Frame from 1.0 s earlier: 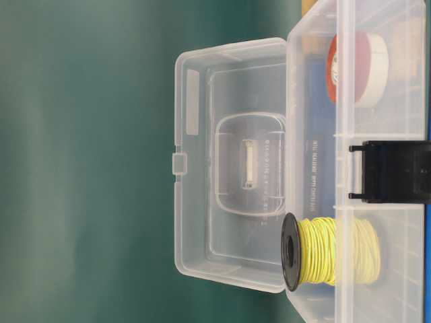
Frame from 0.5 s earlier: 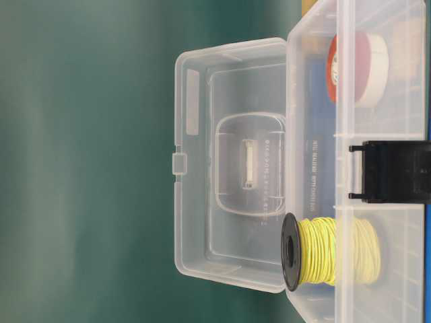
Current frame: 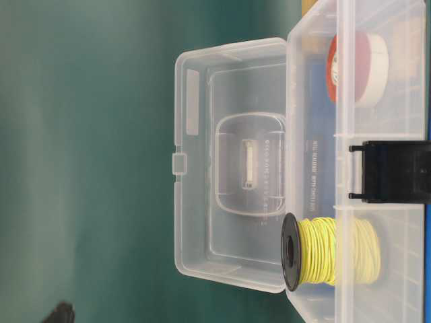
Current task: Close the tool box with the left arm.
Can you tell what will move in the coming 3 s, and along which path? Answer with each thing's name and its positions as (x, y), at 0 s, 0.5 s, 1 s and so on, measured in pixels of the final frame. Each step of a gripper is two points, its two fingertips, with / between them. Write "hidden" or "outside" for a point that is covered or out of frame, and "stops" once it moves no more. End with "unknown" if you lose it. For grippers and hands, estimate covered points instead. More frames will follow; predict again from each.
translucent tool box lid: (232, 165) (232, 165) (232, 165) (227, 166) (215, 168) (218, 169) (275, 164)
robot gripper: (70, 305)/(65, 302) (122, 264)/(118, 261) (175, 224)/(171, 220) (195, 205)/(191, 200) (172, 217)/(167, 209) (148, 236)/(144, 227) (125, 287)/(121, 278)

